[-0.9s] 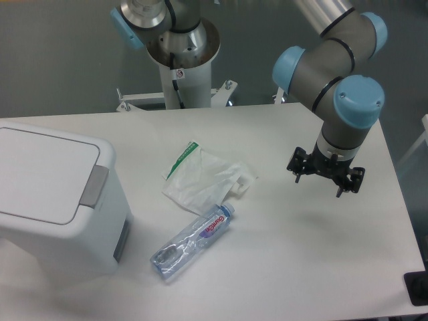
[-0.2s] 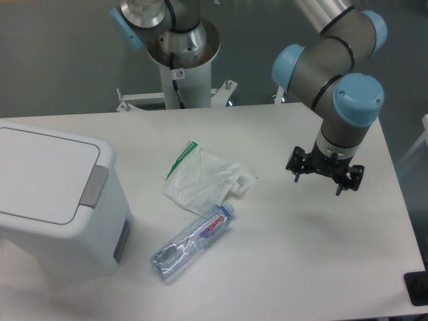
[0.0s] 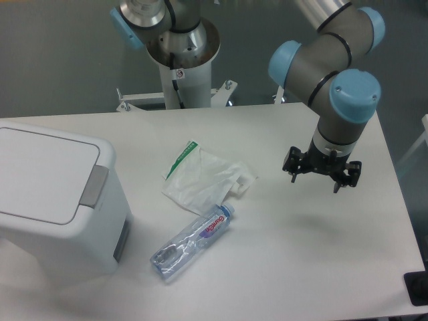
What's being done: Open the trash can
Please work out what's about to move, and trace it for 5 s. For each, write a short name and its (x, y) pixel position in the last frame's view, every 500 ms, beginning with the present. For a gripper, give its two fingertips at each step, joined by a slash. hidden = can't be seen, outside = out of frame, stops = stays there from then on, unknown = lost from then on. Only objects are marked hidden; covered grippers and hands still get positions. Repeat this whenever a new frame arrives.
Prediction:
white trash can lid: (41, 174) (41, 174) (41, 174) (41, 174) (41, 174) (41, 174) (33, 161) (3, 114) hidden hidden hidden
gripper: (335, 190)/(296, 180) (302, 200)/(261, 195) (270, 203)/(227, 202) (229, 214)/(182, 215) (170, 210)/(119, 205) (151, 197)/(100, 190) (151, 197)/(101, 191) (150, 198)/(100, 191) (160, 196)/(109, 190) (238, 194)/(190, 193) (306, 188)/(260, 189)

